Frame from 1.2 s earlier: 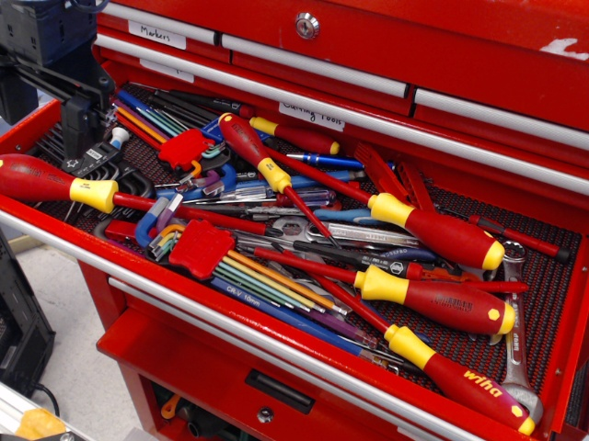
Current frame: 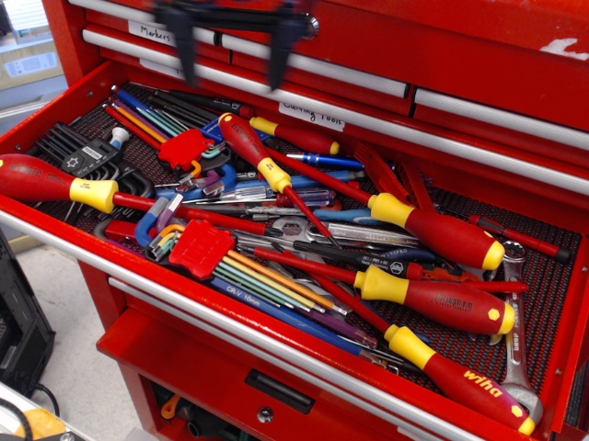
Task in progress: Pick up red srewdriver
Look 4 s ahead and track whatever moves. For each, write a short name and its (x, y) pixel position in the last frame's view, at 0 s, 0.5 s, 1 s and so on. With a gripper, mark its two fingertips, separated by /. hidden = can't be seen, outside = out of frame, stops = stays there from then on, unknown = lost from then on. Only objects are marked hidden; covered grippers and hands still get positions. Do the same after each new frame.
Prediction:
large red and yellow screwdriver: (398, 213) (398, 213) (398, 213) (398, 213) (398, 213) (398, 213) (398, 213) (398, 202) (399, 181)
small red and yellow screwdriver: (268, 167) (268, 167) (268, 167) (268, 167) (268, 167) (268, 167) (270, 167) (268, 168) (235, 178)
black robot gripper: (190, 85)/(274, 90) (312, 136)/(381, 125) (434, 187)/(487, 160) (398, 227)/(446, 197) (374, 233)/(423, 203) (366, 232)/(415, 204) (371, 230)/(406, 208) (370, 217)/(388, 198) (356, 196)/(373, 175)

